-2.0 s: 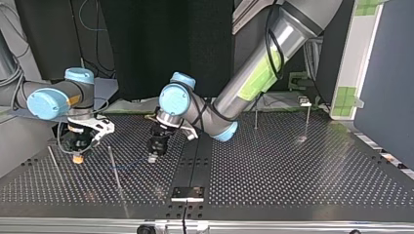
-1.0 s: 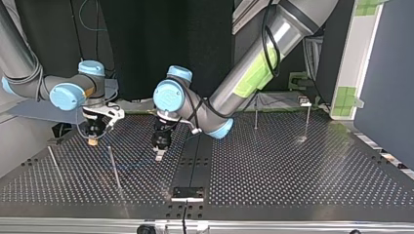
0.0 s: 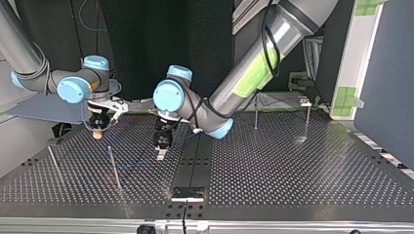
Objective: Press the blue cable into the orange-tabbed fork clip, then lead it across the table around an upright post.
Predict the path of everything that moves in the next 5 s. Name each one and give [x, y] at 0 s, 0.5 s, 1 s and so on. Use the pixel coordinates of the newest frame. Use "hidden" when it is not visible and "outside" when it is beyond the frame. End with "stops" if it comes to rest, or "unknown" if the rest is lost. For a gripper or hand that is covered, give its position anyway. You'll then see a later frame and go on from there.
blue cable: [151, 158] [151, 156] [150, 146] [152, 141] [157, 148] [153, 146] [151, 147] [149, 146] [148, 145] [154, 153] [149, 143]
robot's left gripper: [160, 154] [163, 153] [170, 151] [171, 151] [170, 145] [167, 135] [162, 129] [159, 133] [151, 139] [165, 143] [171, 143]
robot's right gripper: [100, 132] [100, 132] [100, 128] [100, 128] [100, 128] [101, 128] [102, 128] [102, 126] [106, 118] [105, 105] [111, 89]

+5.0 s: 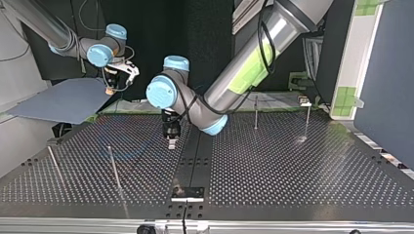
blue cable: [149, 143] [146, 137] [149, 132] [151, 130] [154, 128] [170, 87] [181, 66] [181, 73] [175, 76] [172, 83] [169, 89]
robot's left gripper: [171, 143] [173, 143] [175, 143] [178, 143] [180, 144] [183, 145] [182, 143] [174, 137] [158, 141] [146, 142] [129, 136]
robot's right gripper: [111, 89] [118, 81] [115, 83] [111, 82] [115, 82] [122, 75] [121, 78] [119, 85] [115, 96] [113, 97] [118, 93]

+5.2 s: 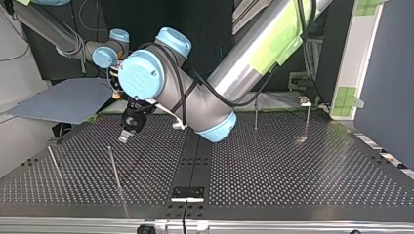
blue cable: [168, 92] [168, 93] [168, 94] [168, 95] [164, 102] [157, 110] [150, 118] [144, 120] [138, 119] [137, 118] [141, 121]
robot's left gripper: [127, 135] [139, 138] [146, 139] [149, 139] [152, 135] [150, 128] [148, 127] [142, 129] [130, 120] [126, 119] [131, 126]
robot's right gripper: [118, 93] [119, 93] [119, 93] [117, 95] [105, 107] [90, 124] [78, 131] [72, 134] [70, 138] [79, 138] [86, 139]

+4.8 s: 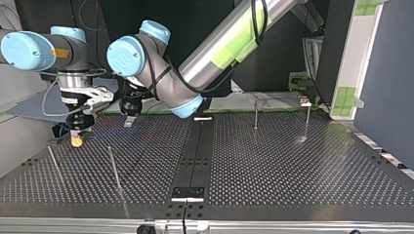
blue cable: [140, 119] [144, 124] [148, 127] [149, 133] [149, 140] [148, 151] [147, 160] [148, 159] [150, 161] [151, 163] [150, 168]
robot's left gripper: [127, 120] [134, 130] [138, 134] [146, 136] [142, 148] [135, 168] [136, 177] [145, 167] [155, 165] [165, 163] [171, 162]
robot's right gripper: [82, 139] [89, 139] [91, 138] [93, 138] [88, 142] [71, 162] [65, 170] [71, 162] [97, 141] [110, 125] [119, 111]

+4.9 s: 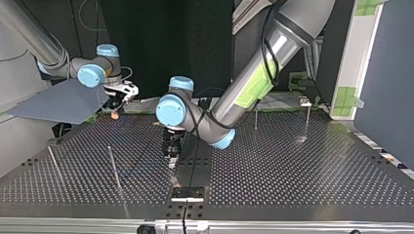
blue cable: [150, 167] [148, 170] [145, 170] [143, 171] [142, 171] [141, 171] [140, 169] [137, 166] [136, 163] [136, 159] [136, 157]
robot's left gripper: [170, 162] [173, 162] [176, 162] [176, 162] [177, 158] [179, 154] [181, 145] [177, 139] [173, 133] [160, 139] [139, 135]
robot's right gripper: [118, 113] [122, 103] [124, 96] [126, 91] [133, 79] stops

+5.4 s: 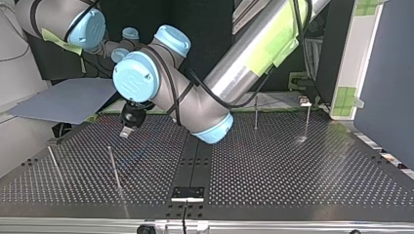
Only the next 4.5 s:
robot's left gripper: [127, 129] [134, 131] [146, 134] [153, 137] [154, 133] [150, 122] [144, 117] [147, 108] [158, 97] [166, 90]

